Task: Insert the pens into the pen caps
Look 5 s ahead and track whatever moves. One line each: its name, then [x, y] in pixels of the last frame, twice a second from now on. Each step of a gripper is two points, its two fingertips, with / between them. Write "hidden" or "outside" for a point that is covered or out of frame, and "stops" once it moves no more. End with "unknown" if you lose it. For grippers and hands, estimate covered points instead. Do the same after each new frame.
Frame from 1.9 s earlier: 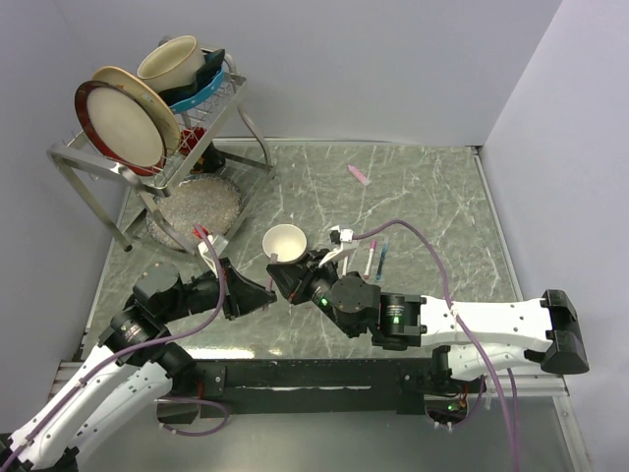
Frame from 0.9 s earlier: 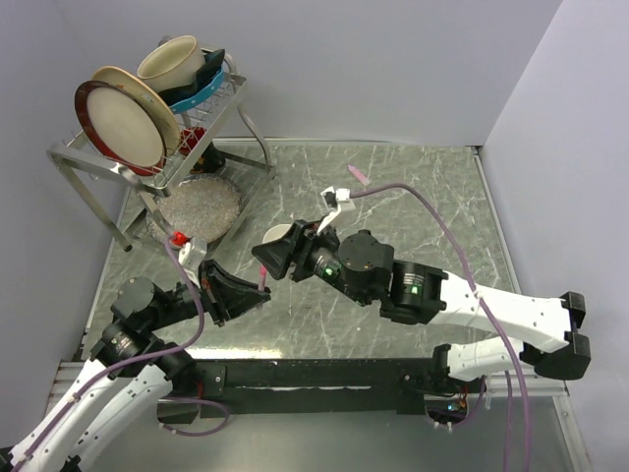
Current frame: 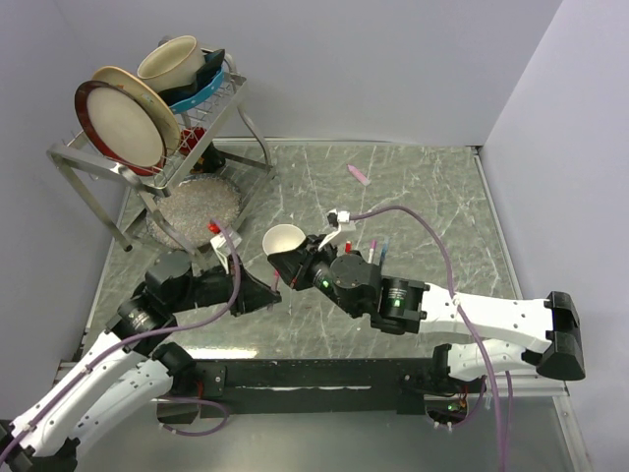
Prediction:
thin pink pen: [273, 291] [270, 298] [329, 255] [351, 258] [360, 260] stops
robot's left gripper: [280, 292]/[281, 292] [281, 279]/[285, 286] [265, 266]/[278, 290] [249, 264]/[270, 280] [243, 261]/[266, 277] [242, 261]/[264, 278] [241, 261]/[264, 276] [233, 258]/[256, 274] stops
robot's right gripper: [268, 261]/[271, 261] [268, 261]/[271, 261] [330, 223]/[333, 224] [361, 232]/[365, 233] [359, 242]/[366, 244] [382, 224]/[394, 227] [417, 188]/[438, 195] [364, 161]/[383, 161] [353, 163]/[372, 167] [355, 145]/[368, 158] [349, 157]/[360, 171]

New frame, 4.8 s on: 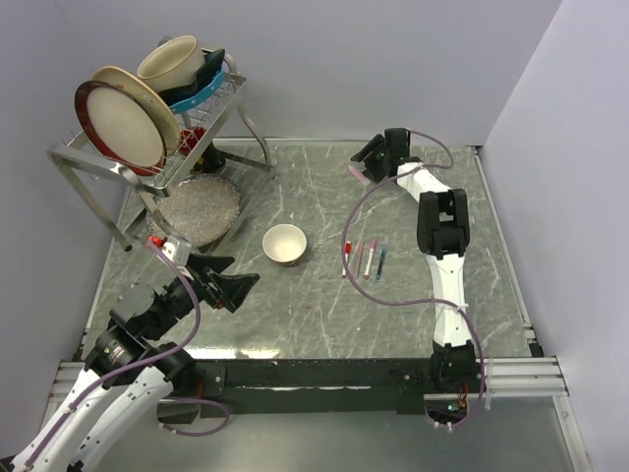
pink highlighter body: [359, 175] [352, 178] [347, 186] [343, 197] [343, 212] [341, 221] [339, 226] [329, 230] [305, 232] hidden [286, 229]
robot's left gripper: [233, 257]/[257, 272] [233, 258]/[257, 272] [232, 258]/[256, 273] [232, 258]/[256, 273] [231, 258]/[255, 274] [232, 259]/[256, 275] [238, 257]/[262, 268] [267, 250]/[286, 252] [286, 243]/[303, 243] [298, 235]/[305, 235] [298, 240]/[300, 240]
robot's right gripper: [351, 158]/[362, 171] [341, 160]/[352, 174] [336, 172]/[349, 183] [324, 186]/[340, 191] [328, 206]/[343, 207] [335, 212]/[342, 211] [341, 222]/[348, 222] [326, 216]/[334, 217] [297, 214]/[304, 217] [287, 221]/[295, 223] [295, 218]/[310, 222]

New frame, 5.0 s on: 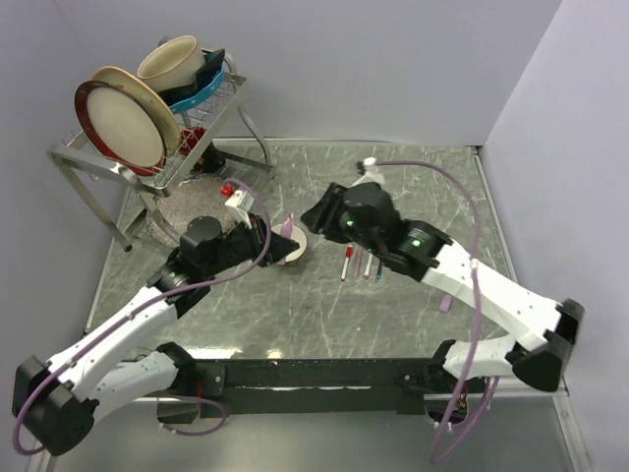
pink highlighter body: [286, 229] [274, 258] [277, 280] [282, 284] [279, 280] [270, 275] stops
robot's left gripper: [295, 242]/[298, 243] [276, 274]/[278, 276] [286, 294]/[287, 297] [290, 298]/[290, 301] [285, 292]/[286, 295] [276, 283]/[277, 286] stops
robot's right gripper: [304, 215]/[319, 220] [414, 252]/[427, 264] [334, 259]/[346, 251] [296, 284]/[304, 269] [370, 226]/[389, 234] [444, 272]/[457, 296] [449, 281]/[460, 302] [430, 278]/[442, 295] [420, 276]/[432, 295] [443, 290]/[445, 310] [441, 296]/[441, 315]

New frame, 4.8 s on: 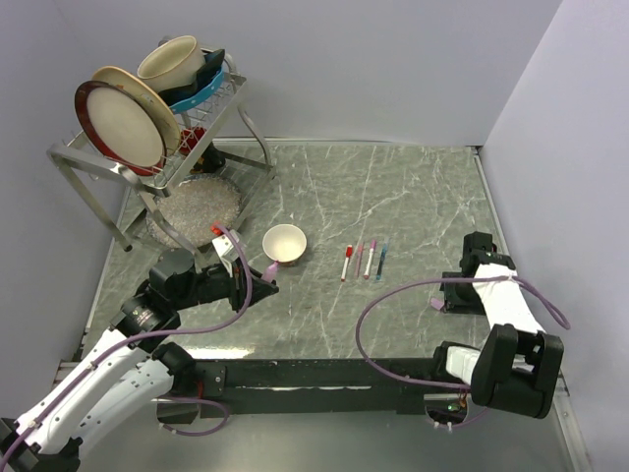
pink highlighter body: [270, 272] [270, 273] [271, 273] [277, 273] [288, 273] [292, 270] [291, 269] [290, 273] [287, 279] [283, 274] [279, 276]
lilac highlighter cap: [437, 304] [437, 307] [441, 297] [400, 273] [330, 254] [301, 251] [298, 254] [294, 263] hidden [286, 254] [284, 262]
robot's left gripper: [276, 283]/[278, 286] [276, 284]/[278, 286] [277, 283]/[279, 286] [283, 283]/[284, 285] [300, 289]/[301, 290] [299, 283]/[301, 284] [298, 282]/[300, 283] [298, 283]/[300, 285] [295, 291]/[297, 292] [292, 285]/[294, 287] [290, 291]/[290, 294]
robot's right gripper: [443, 291]/[444, 311] [439, 302]/[440, 318] [443, 303]/[444, 306] [402, 267]/[406, 272] [320, 234]/[325, 238] [299, 243]/[306, 246] [296, 242]/[303, 245] [291, 256]/[298, 259] [288, 265]/[296, 269] [276, 275]/[295, 281] [286, 265]/[308, 265]

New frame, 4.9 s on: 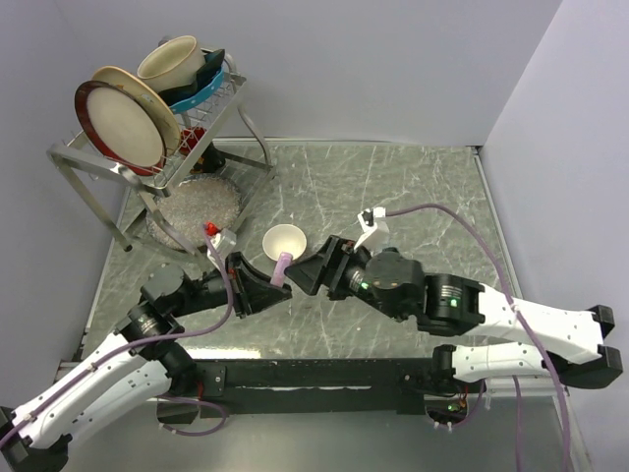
pink highlighter body: [279, 275] [277, 282] [276, 289] [276, 292] [275, 291] [275, 274] hidden [327, 265] [331, 268] stops
lilac highlighter cap: [284, 261] [282, 269] [280, 277] hidden hidden [282, 258] hidden hidden [339, 254] stops
robot's left gripper: [290, 288]/[291, 291] [288, 301]/[288, 304] [289, 303]/[288, 306] [297, 308]/[296, 311] [287, 307]/[285, 310] [288, 278]/[287, 281] [308, 254]/[311, 253] [335, 260]/[338, 260] [330, 269]/[338, 269] [323, 263]/[339, 262] [293, 227]/[318, 233]
robot's right gripper: [285, 268]/[308, 270] [275, 261]/[292, 252] [271, 270]/[275, 266] [278, 280]/[281, 276] [265, 281]/[267, 277] [282, 270]/[294, 267] [350, 244]/[368, 250] [371, 248]/[388, 255] [378, 249]/[394, 257] [377, 252]/[392, 261] [381, 262]/[403, 270]

